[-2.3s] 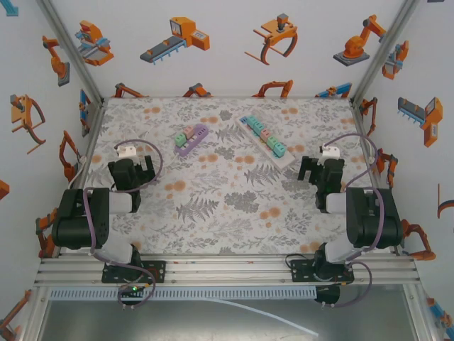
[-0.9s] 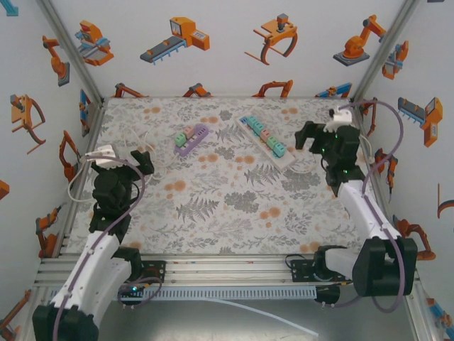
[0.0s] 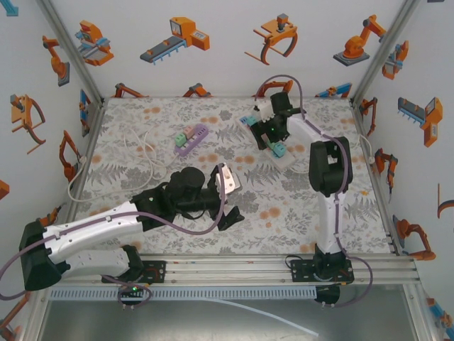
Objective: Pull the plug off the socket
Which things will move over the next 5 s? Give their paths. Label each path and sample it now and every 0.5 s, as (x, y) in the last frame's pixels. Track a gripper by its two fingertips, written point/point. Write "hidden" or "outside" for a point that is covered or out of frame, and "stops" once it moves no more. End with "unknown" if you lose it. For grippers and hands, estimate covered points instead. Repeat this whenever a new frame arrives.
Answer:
white power strip: (265, 142) (260, 155) (253, 171) (244, 191) (238, 202) stops
teal plug: (279, 149) (277, 161) (273, 175) (269, 190) (266, 199) (265, 199) (265, 199) (265, 199) (265, 199) (265, 198) (265, 191)
green plug: (272, 142) (268, 155) (263, 170) (257, 188) (253, 199) stops
pink plug: (265, 135) hidden hidden hidden (240, 199) stops
teal plug: (258, 128) (251, 143) (243, 161) (234, 185) (228, 200) stops
teal plug: (252, 121) (243, 137) (233, 157) (223, 184) (216, 200) stops
robot's left gripper: (239, 184)/(249, 212) (231, 175)/(245, 202) (208, 186)/(219, 215) (205, 197)/(213, 227) (206, 197)/(214, 226) (198, 186)/(213, 210) (192, 182)/(211, 197) (188, 192)/(203, 194) (190, 190)/(203, 191) (191, 190)/(205, 190) (186, 191)/(200, 191)
robot's right gripper: (256, 138)/(274, 129) (258, 145)/(269, 137) (247, 183)/(253, 169) (241, 208)/(241, 192) (237, 208)/(236, 187) (252, 193)/(254, 172) (254, 200)/(255, 186) (253, 197)/(253, 190) (253, 198)/(253, 191) (254, 198)/(254, 190) (254, 192)/(255, 184)

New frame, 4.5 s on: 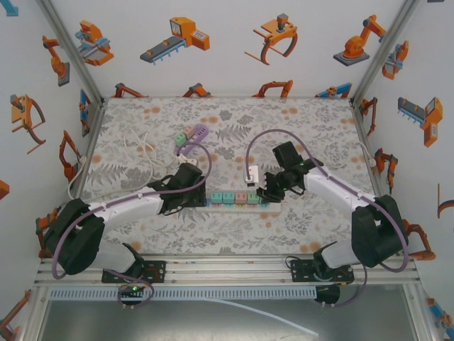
teal plug: (265, 198) (265, 191) (265, 178) (270, 201) (268, 218) (269, 223) stops
robot's left gripper: (191, 190)/(205, 190) (187, 191)/(200, 191) (191, 182)/(207, 185) (225, 202)/(231, 226) (230, 206)/(232, 235) (230, 205)/(233, 234) (227, 200)/(233, 229) (200, 179)/(220, 199) (160, 183)/(185, 180) (173, 187)/(193, 185) (187, 187)/(202, 185)
robot's right gripper: (254, 198)/(254, 190) (254, 192)/(255, 184) (261, 167)/(267, 162) (274, 184)/(279, 186) (271, 204)/(276, 208) (270, 207)/(278, 212) (276, 196)/(287, 201) (268, 180)/(280, 171) (253, 195)/(256, 177) (246, 200)/(246, 186) (243, 198)/(243, 190)

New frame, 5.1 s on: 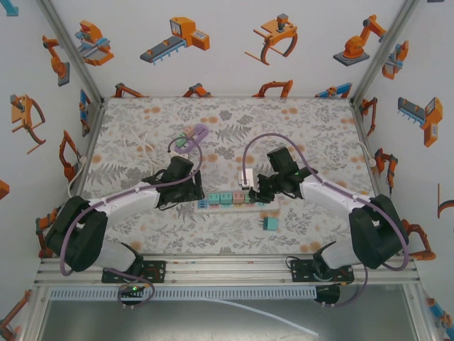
green plug: (250, 198) (250, 198) (250, 197) (250, 195) (253, 188) (254, 196) (250, 217) (250, 223) stops
robot's left gripper: (187, 187)/(202, 185) (186, 188)/(201, 187) (186, 187)/(201, 187) (187, 187)/(202, 186) (178, 187)/(201, 188) (197, 179)/(211, 200) (209, 200)/(213, 229) (209, 200)/(214, 229) (208, 200)/(214, 228) (206, 199)/(213, 227) (194, 187)/(211, 207)
robot's right gripper: (243, 198)/(243, 190) (242, 197)/(242, 189) (242, 197)/(242, 189) (242, 197)/(242, 189) (246, 175)/(250, 168) (263, 182)/(268, 184) (254, 203)/(259, 206) (256, 207)/(261, 210) (261, 206)/(269, 210) (266, 185)/(278, 184) (242, 192)/(249, 176)

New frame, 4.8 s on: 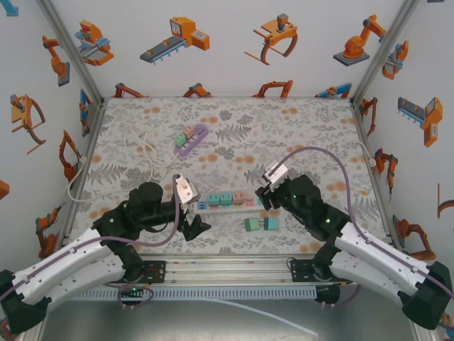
pink plug: (238, 198) (238, 198) (238, 198) (238, 198) (238, 198) (238, 197) (239, 189) (254, 177) (277, 186) (284, 201) (286, 217)
robot's left gripper: (202, 193)/(213, 219) (183, 185)/(205, 195) (177, 190)/(197, 191) (186, 193)/(202, 193) (188, 194)/(203, 194) (189, 193)/(203, 194) (184, 194)/(200, 195) (189, 180)/(204, 185) (209, 190)/(219, 209) (213, 195)/(220, 222) (213, 195)/(220, 222)
robot's right gripper: (254, 183)/(265, 173) (235, 194)/(238, 178) (229, 196)/(230, 185) (229, 198)/(229, 190) (228, 198)/(228, 190) (229, 196)/(229, 188) (231, 187)/(231, 179) (251, 164)/(255, 159) (286, 163)/(291, 166) (298, 197)/(303, 201) (293, 204)/(298, 209)

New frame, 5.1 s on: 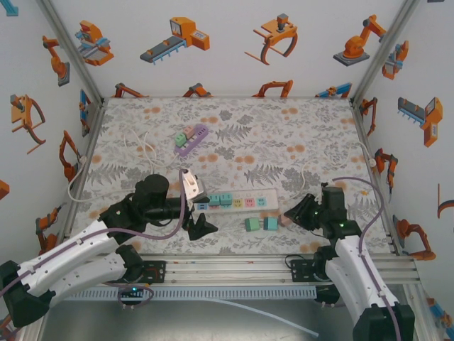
robot's left gripper: (213, 195)/(220, 221) (211, 193)/(220, 219) (200, 185)/(214, 209) (182, 180)/(204, 196) (172, 186)/(195, 193) (177, 193)/(197, 193) (186, 193)/(203, 193) stops
robot's right gripper: (292, 204)/(297, 209) (295, 208)/(303, 216) (297, 180)/(306, 185) (262, 182)/(269, 172) (226, 203)/(227, 189) (217, 199)/(218, 189) stops

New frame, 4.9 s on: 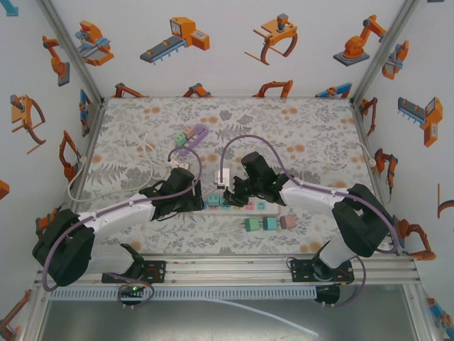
teal plug: (226, 200) (229, 192) (231, 183) (233, 180) (233, 199) (233, 218) (234, 223) stops
robot's left gripper: (186, 195)/(201, 194) (185, 194)/(199, 193) (182, 195)/(198, 194) (183, 181)/(200, 187) (194, 194)/(204, 217) (198, 202)/(206, 229) (197, 201)/(205, 228) (197, 201)/(205, 228) (196, 198)/(205, 225) (189, 184)/(207, 205) (173, 183)/(193, 184)
robot's right gripper: (217, 199)/(218, 191) (217, 198)/(217, 190) (216, 184)/(218, 176) (243, 162)/(249, 163) (243, 195)/(248, 199) (239, 204)/(244, 208) (240, 207)/(245, 210) (243, 205)/(250, 209) (253, 197)/(260, 200) (254, 182)/(267, 177) (227, 191)/(231, 177)

